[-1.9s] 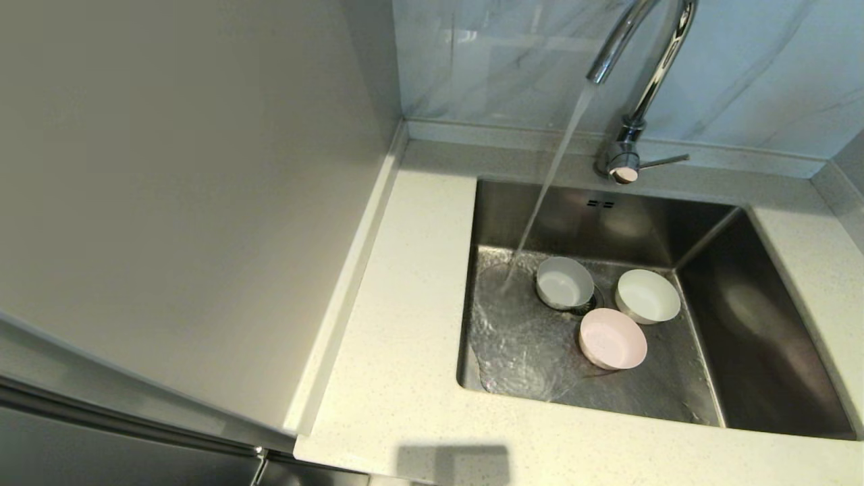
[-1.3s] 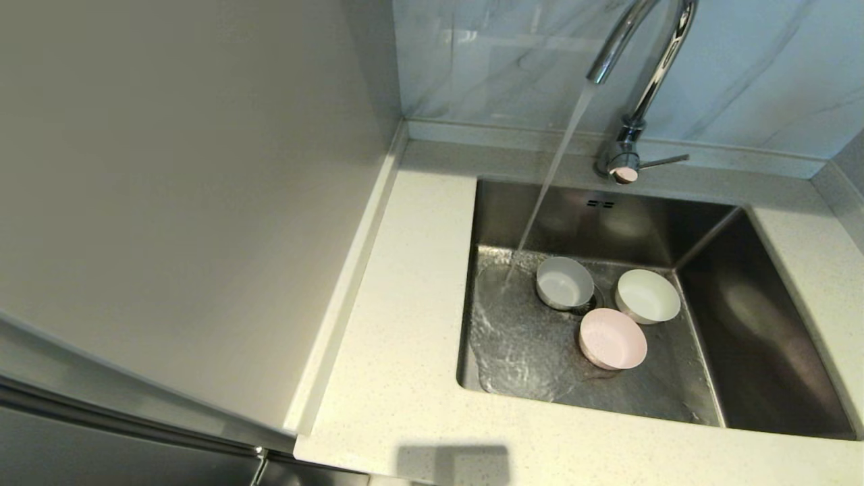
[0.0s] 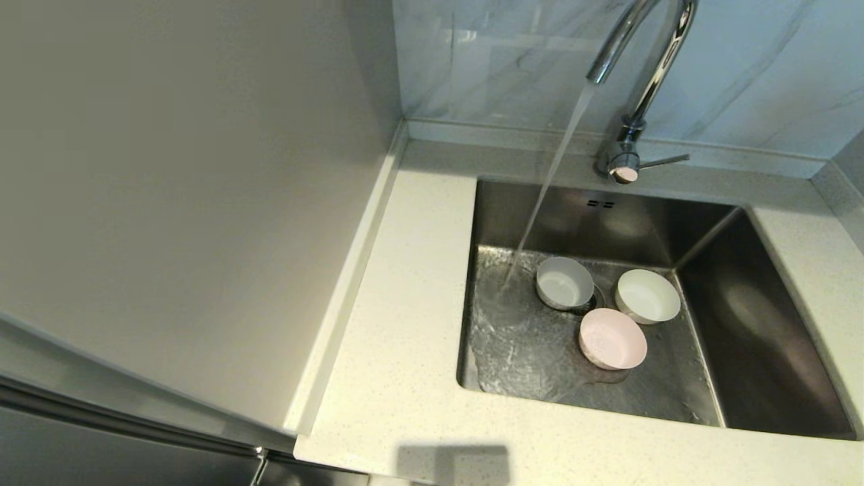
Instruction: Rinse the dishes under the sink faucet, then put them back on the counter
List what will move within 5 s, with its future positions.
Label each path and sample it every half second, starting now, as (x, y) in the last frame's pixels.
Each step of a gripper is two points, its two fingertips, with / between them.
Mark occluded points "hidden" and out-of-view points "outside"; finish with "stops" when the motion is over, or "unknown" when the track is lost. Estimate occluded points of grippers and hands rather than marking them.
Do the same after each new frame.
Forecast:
robot's right gripper: outside outside outside outside outside (843, 322)/(845, 322) (734, 210)/(736, 210) (704, 167)/(705, 167) (687, 169)/(688, 168) (676, 156)/(678, 155) (673, 146)/(675, 146)

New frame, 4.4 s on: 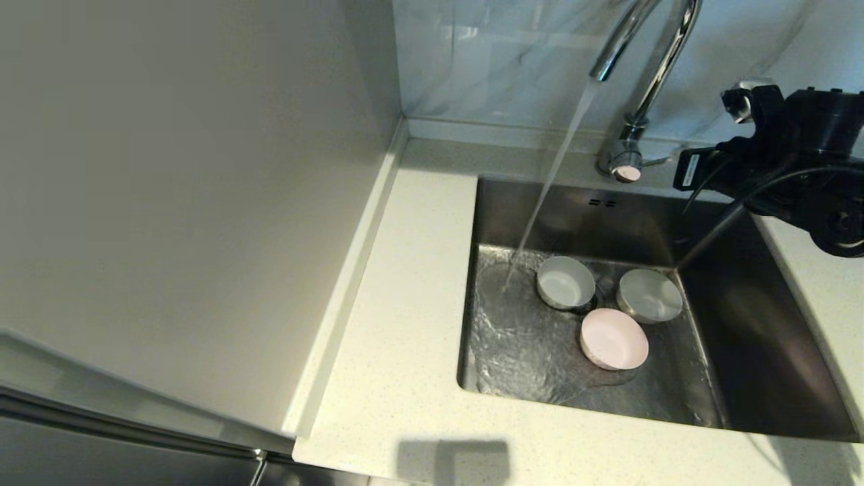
robot's right gripper: (678, 159)/(680, 159) (671, 148)/(672, 148) (702, 139)/(704, 139) (689, 206)/(691, 206) (661, 169)/(662, 168) (647, 156)/(648, 155) (663, 171)/(664, 170) (661, 173)/(663, 173) (651, 169)/(653, 168) (649, 155)/(650, 155) (654, 155)/(656, 154)

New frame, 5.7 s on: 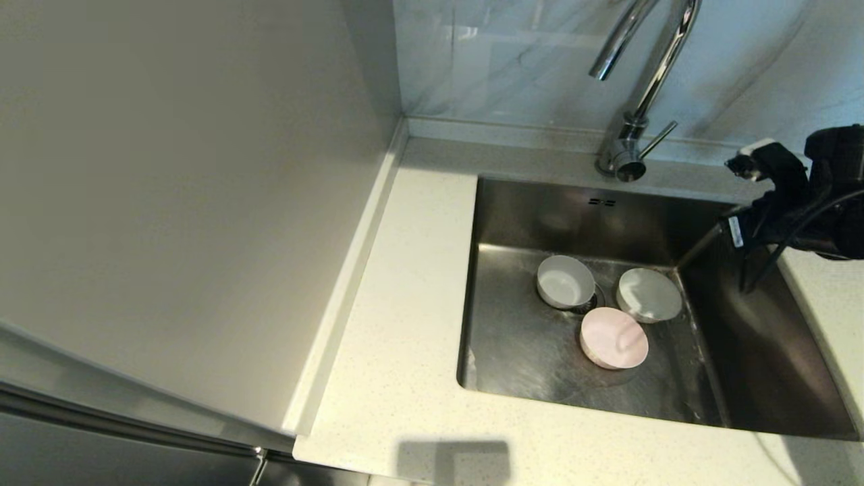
robot's right gripper: (729, 221)/(730, 220) (720, 281)/(722, 281) (668, 280)/(700, 272) (648, 288)/(690, 277) (633, 287)/(682, 282) (622, 296)/(671, 292) (610, 299)/(657, 294) (602, 292)/(648, 288) (603, 298)/(649, 294) (607, 299)/(654, 295) (621, 297)/(641, 295)

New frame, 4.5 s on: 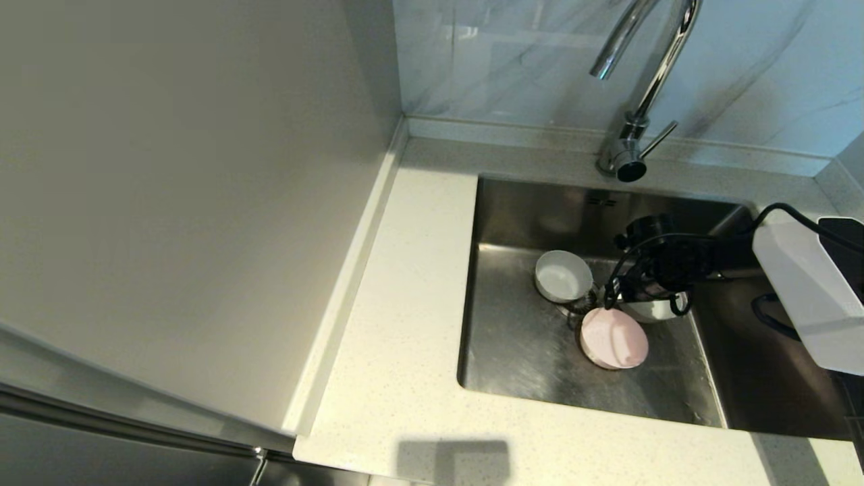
white bowl: (655, 294) (656, 294) (639, 289) (621, 284) (602, 278) (582, 280) (625, 267) (780, 296) (832, 219) (842, 221) (831, 230)
robot's right gripper: (607, 299)/(653, 295) (623, 297)/(640, 296) (649, 295)/(650, 295) (660, 289)/(662, 289) (592, 237)/(593, 238) (557, 217)/(557, 219) (612, 217)/(612, 219) (757, 268)/(758, 269) (802, 217)/(804, 217) (814, 232)/(816, 231) (802, 244)/(823, 237)

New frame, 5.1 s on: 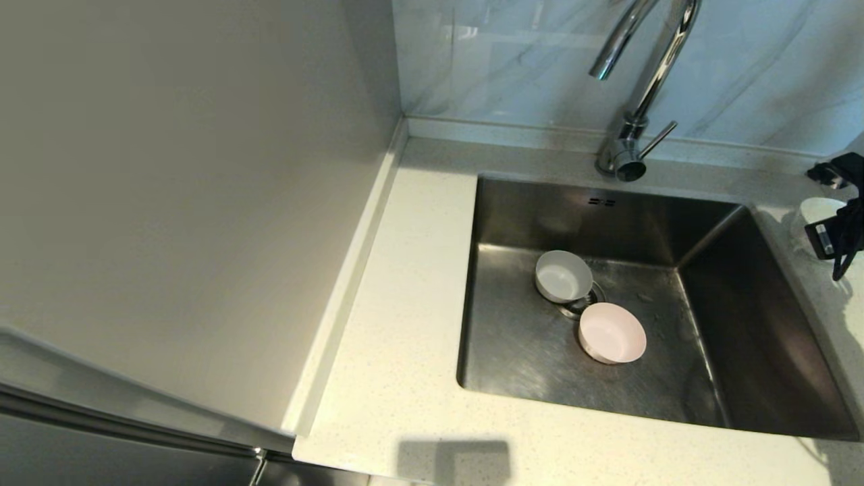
gray bowl: (563, 277) (563, 277) (563, 277) (563, 277) (563, 277) (563, 277) (563, 277) (564, 277) (564, 275) (601, 262) hidden
robot's right gripper: (798, 245)/(826, 237) (776, 210)/(828, 197) (675, 281)/(726, 265) (578, 287)/(634, 281) (587, 286)/(640, 283) (579, 281)/(628, 280) (568, 281)/(613, 281) (567, 290)/(601, 289) (587, 279)/(589, 279) (615, 257)/(617, 257) (771, 250)/(773, 250)

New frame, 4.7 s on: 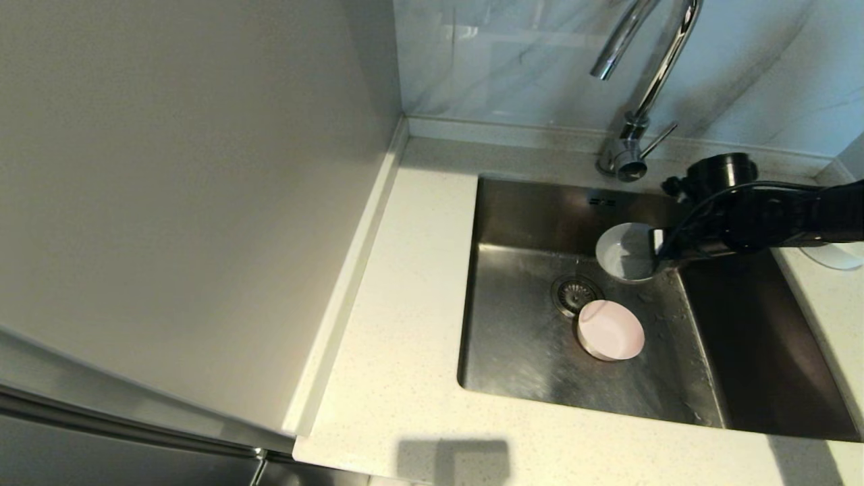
gray bowl: (630, 252) hidden hidden hidden hidden hidden hidden (861, 278) (860, 289) (859, 300) (859, 302)
robot's right gripper: (665, 253)/(667, 253) (860, 174)/(862, 174) outside outside outside outside outside outside outside outside (747, 274)/(813, 257)

